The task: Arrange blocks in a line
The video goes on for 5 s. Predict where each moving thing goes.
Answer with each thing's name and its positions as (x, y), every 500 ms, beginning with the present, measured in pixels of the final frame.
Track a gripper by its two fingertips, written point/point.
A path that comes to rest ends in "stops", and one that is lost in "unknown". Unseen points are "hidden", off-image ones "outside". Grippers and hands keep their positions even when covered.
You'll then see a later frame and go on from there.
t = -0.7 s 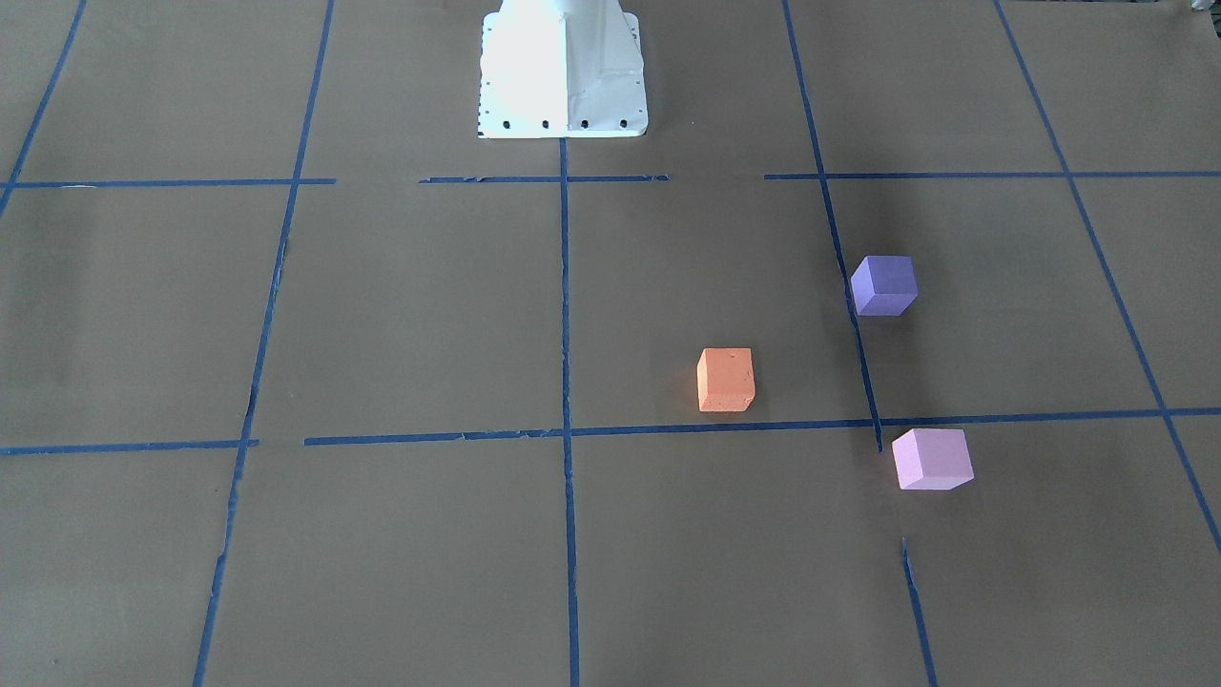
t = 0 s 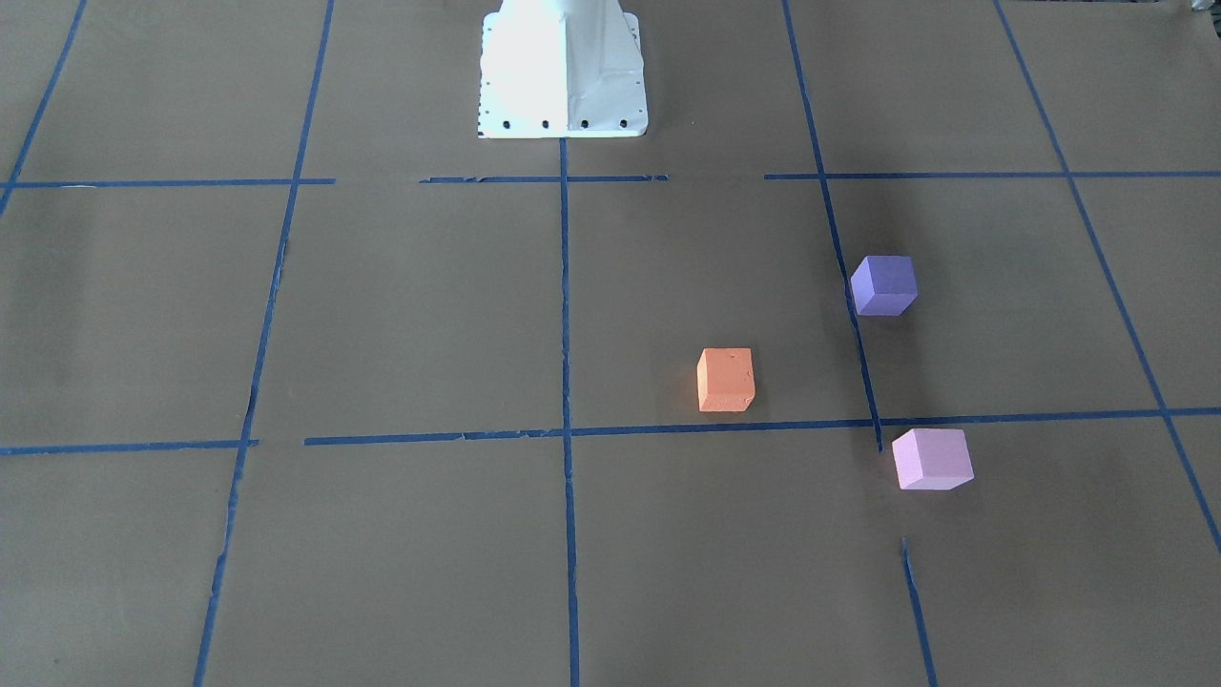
orange block: (725, 380) (725, 380) (725, 380) (725, 380) (725, 380) (725, 380) (725, 380) (774, 380) (862, 381) (897, 378) (905, 372)
robot's left gripper: outside outside (1159, 373)/(1083, 342) (915, 392)/(844, 378) (788, 388)/(720, 388) (757, 376)/(691, 381) (752, 374)/(689, 379) (756, 379)/(717, 382) (880, 381)/(843, 384) (920, 370)/(883, 371) (939, 362)/(882, 365)

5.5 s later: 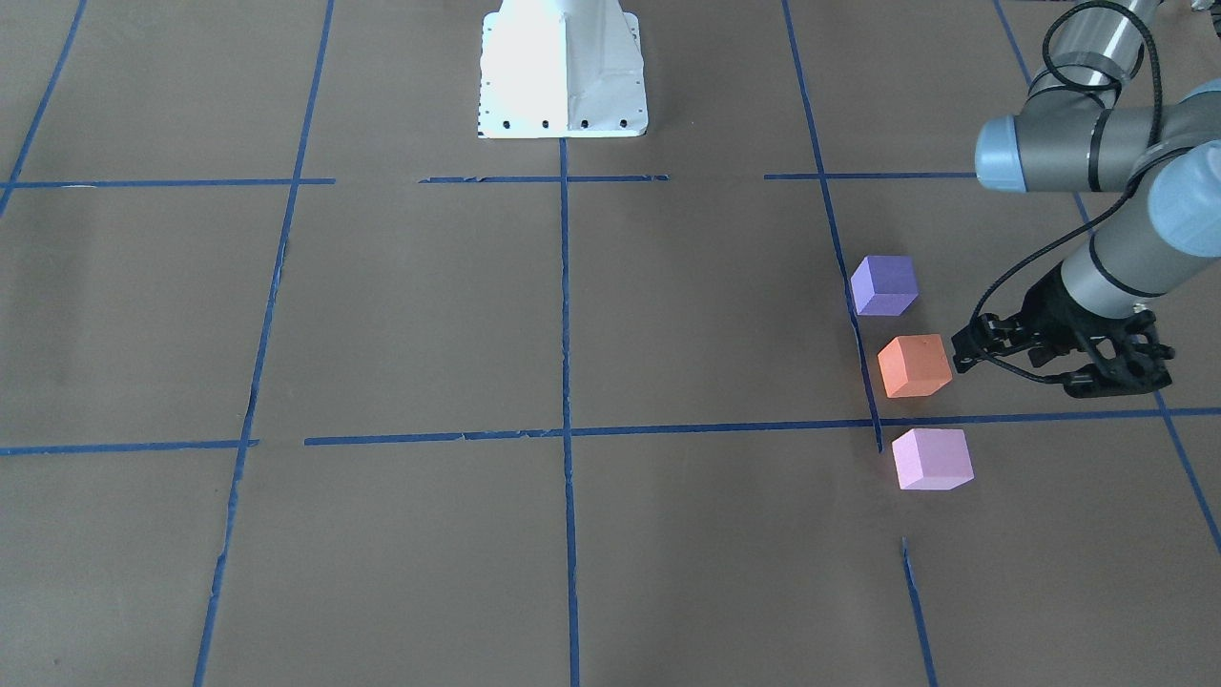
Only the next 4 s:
robot's left gripper: (1029, 363)/(959, 366) outside/(1183, 329) outside outside outside outside stops

